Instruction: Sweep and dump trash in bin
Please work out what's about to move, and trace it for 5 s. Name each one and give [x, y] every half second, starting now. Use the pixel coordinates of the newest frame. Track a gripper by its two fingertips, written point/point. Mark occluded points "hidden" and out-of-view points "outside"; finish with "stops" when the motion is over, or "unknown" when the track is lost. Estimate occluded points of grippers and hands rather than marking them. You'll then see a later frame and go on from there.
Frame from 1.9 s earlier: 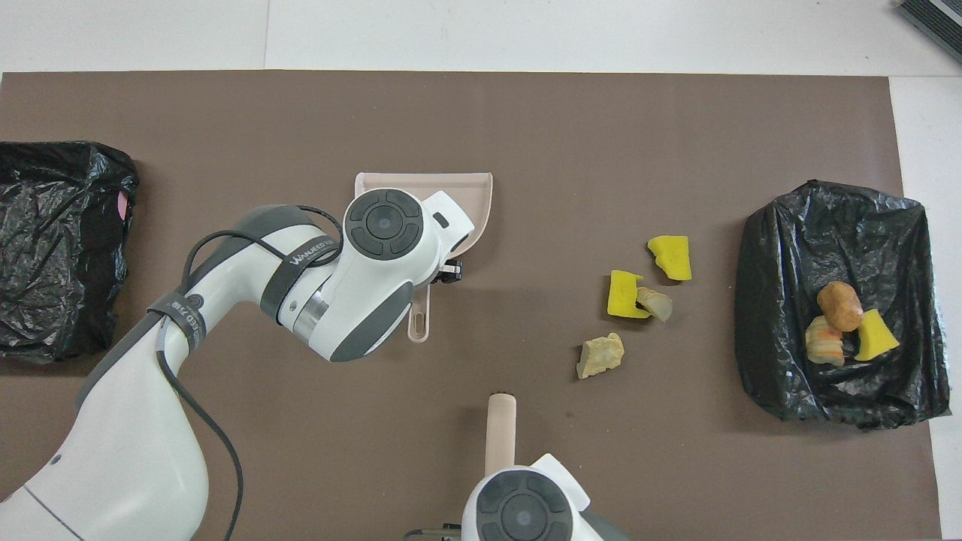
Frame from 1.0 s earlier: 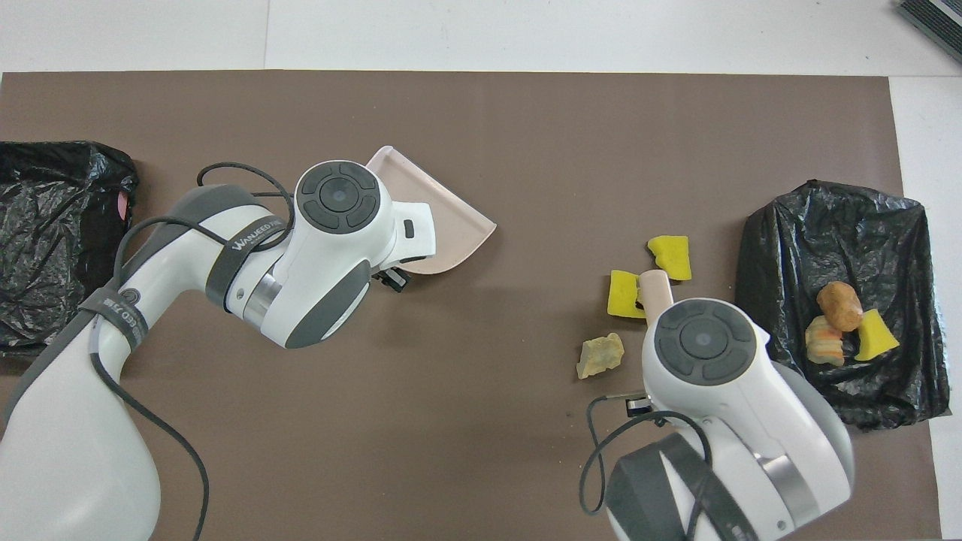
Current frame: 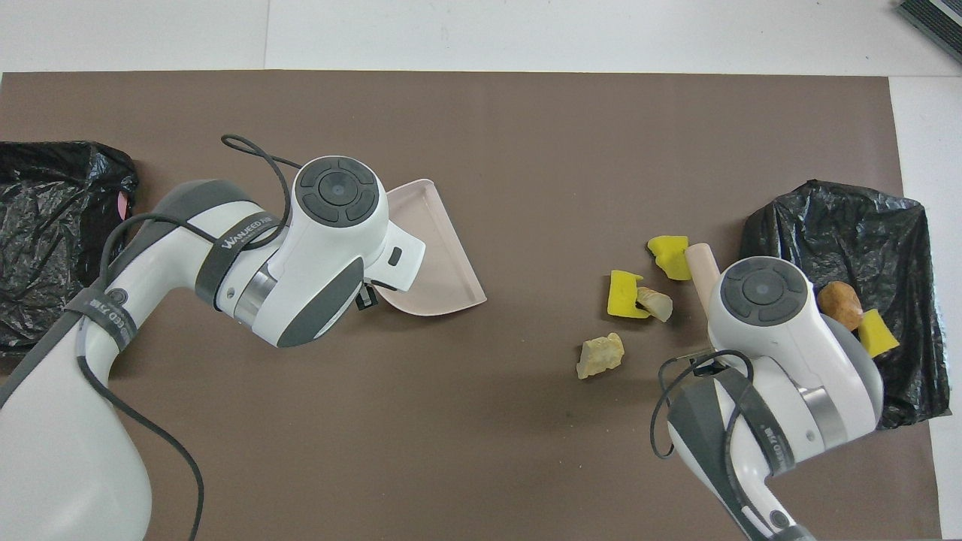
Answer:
beige dustpan: [388, 258] [381, 287] [388, 321] [391, 337] [389, 338] [390, 339] [390, 343] [387, 349] [384, 358] [384, 371] [384, 378]
beige hand brush: [723, 332] [663, 371] [592, 394] [534, 410] [492, 418] [533, 415] [587, 414] [575, 428] [580, 447] [557, 456] [506, 452]
yellow sponge piece: [670, 257] [647, 268] [583, 289] [521, 303] [484, 307] [489, 310] stops
yellow and green sponge piece: [625, 295] [602, 300] [535, 310] [482, 323] [445, 328] [449, 328] [450, 331] [447, 337] [445, 347] [446, 360] [434, 357]
striped bread piece: [654, 302] [620, 320] [548, 334] [494, 347] [467, 356] [476, 359] [481, 362] [481, 364] [479, 364] [479, 363] [466, 356]
pale pastry piece: [600, 355] [596, 358] [558, 374] [500, 386] [468, 384] [494, 397] [533, 398] [533, 399] [514, 400] [511, 397] [488, 386]
robot's left gripper: [355, 281]/[347, 263] [349, 303]/[345, 284] [354, 338]/[352, 319] [354, 350]/[352, 331] [353, 359]/[350, 331] [354, 360]/[351, 331] [353, 357]/[351, 338] [346, 364]/[343, 344] [342, 371]/[339, 351] [345, 384]/[343, 364] [343, 392]/[342, 372]
robot's right gripper: [745, 365]/[728, 368] [682, 402]/[666, 404] [602, 429]/[586, 430] [541, 445]/[526, 444] [489, 452]/[474, 450] [542, 449]/[524, 447] [601, 455]/[583, 455] [584, 468]/[566, 467] [598, 489]/[581, 488] [562, 498]/[545, 496] [500, 489]/[485, 485]

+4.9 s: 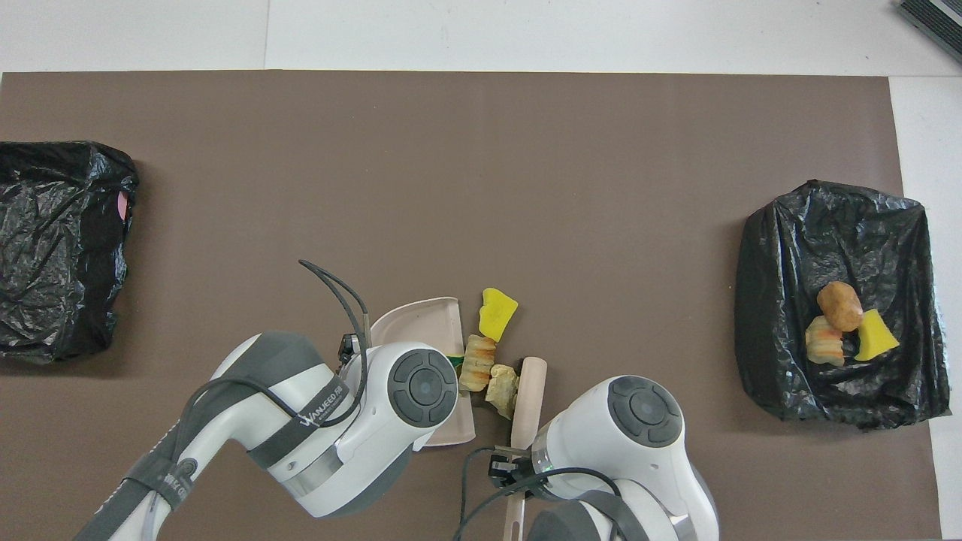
beige dustpan: [385, 377] [382, 378] [374, 372] [376, 365] [376, 364] [377, 362] [377, 362] [377, 361] [380, 355] [383, 346] [346, 324]
beige hand brush: [522, 454] [473, 449] [485, 439] [557, 387] [590, 333] [521, 363] [468, 399] [465, 403] [487, 399] [511, 397] [523, 407]
yellow sponge piece: [498, 313] [493, 307] [493, 307] [493, 307] [491, 308] [471, 319] [436, 345] [433, 347] [444, 342] [454, 330] [419, 308]
yellow and green sponge piece: [445, 364] [410, 342] [403, 336] [403, 331] [403, 331] [403, 331] hidden hidden [395, 326] [389, 316] [347, 296]
striped bread piece: [478, 362] [441, 342] [433, 333] [430, 329] [430, 327] [431, 326] [417, 334] [416, 334] [418, 328] [414, 319] [374, 295]
pale pastry piece: [502, 391] [456, 375] [454, 367] [487, 353] [486, 354] [476, 366] [440, 393] [436, 397] [433, 394] [431, 384] [389, 363]
robot's left gripper: [344, 391]/[342, 371] [342, 392]/[340, 372] [338, 388]/[335, 368] [337, 382]/[334, 363] [338, 381]/[334, 362] [343, 384]/[338, 365] [344, 385]/[340, 366] [345, 383]/[341, 364] [346, 375]/[342, 356] [345, 364]/[341, 345] [306, 339]/[303, 320]
robot's right gripper: [525, 492]/[509, 488] [468, 488]/[452, 483] [489, 482]/[472, 481] [571, 427]/[554, 430] [609, 358]/[593, 362] [535, 390]/[521, 393] [478, 439]/[463, 442] [480, 439]/[464, 441] [499, 439]/[482, 441] [527, 438]/[509, 440] [540, 450]/[521, 449]

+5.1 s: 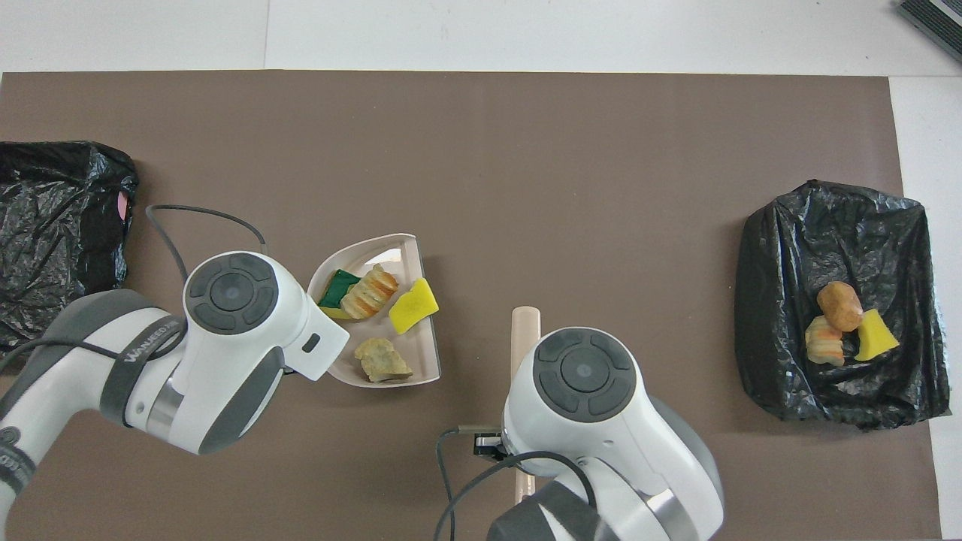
beige dustpan: [340, 320] [228, 293] [85, 253] [49, 245] [12, 236] [0, 227] hidden hidden hidden [78, 234] [202, 239]
beige hand brush: [525, 409] [500, 454] [506, 464] [505, 460] stops
yellow sponge piece: [413, 305] [303, 283] [159, 245] [93, 237] [26, 229] [18, 245] [20, 273] [20, 277] [20, 277] [24, 281] hidden
yellow and green sponge piece: [340, 293] [228, 271] [84, 231] hidden hidden hidden hidden [24, 243] [24, 243] hidden hidden
striped bread piece: [368, 292] [259, 268] [117, 228] hidden hidden hidden [53, 280] [53, 280] [53, 280] [53, 280] hidden
pale pastry piece: [382, 359] [271, 340] [135, 307] hidden hidden hidden [24, 331] stops
robot's left gripper: [295, 335]/[292, 315] [178, 313]/[175, 292] [13, 278]/[9, 255] outside outside outside outside outside outside outside [117, 270]/[105, 248]
robot's right gripper: [535, 457]/[517, 456] [511, 507]/[493, 507] [517, 515]/[500, 516] [517, 517]/[501, 517] [506, 505]/[491, 506] [512, 498]/[493, 499] [533, 450]/[475, 453] [573, 348]/[516, 348] [661, 277]/[600, 275] [746, 256]/[675, 250] [831, 255]/[747, 242]

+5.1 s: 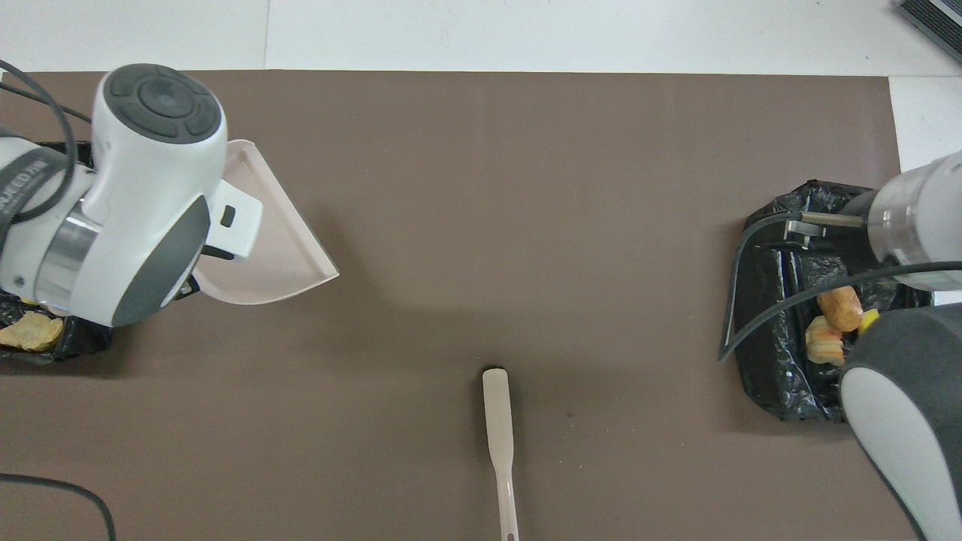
beige dustpan: [228, 240] [338, 258] [414, 232] [446, 220] [480, 225] [484, 238] stops
robot's left gripper: [149, 276]/[136, 255] [305, 295]/[288, 281] [391, 273]/[371, 265] [448, 264]/[428, 262] [487, 260]/[467, 260] [491, 271]/[470, 270] [504, 263]/[449, 261] [471, 245]/[410, 244] [370, 245]/[303, 240] [233, 266]/[157, 257] [118, 262]/[34, 252]
robot's right gripper: [843, 255]/[758, 241] outside/[890, 269] outside/[915, 308] outside/[902, 301] outside/[895, 300] stops

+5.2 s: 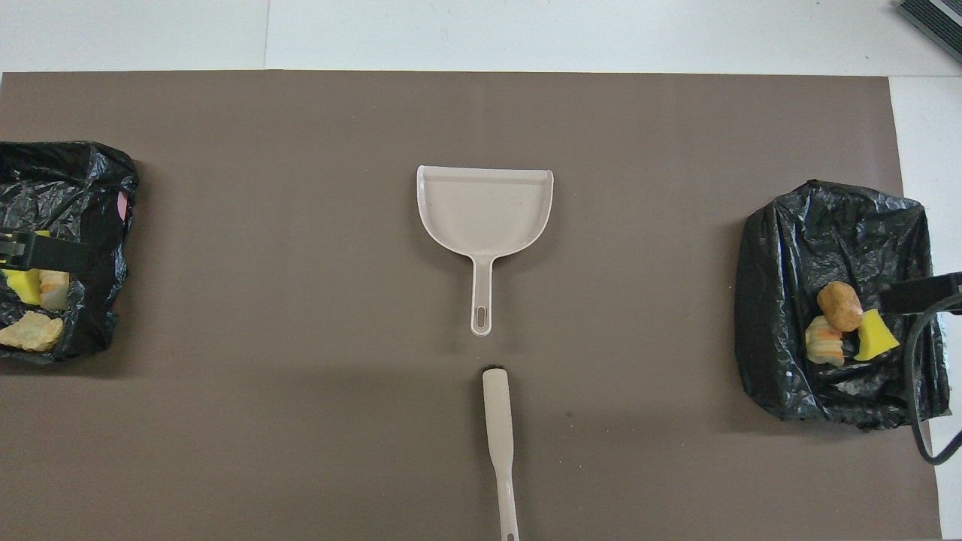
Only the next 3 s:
robot's left gripper: [84, 259]/outside [50, 252]/outside [44, 243]/outside [45, 255]/outside [41, 268]/outside stops

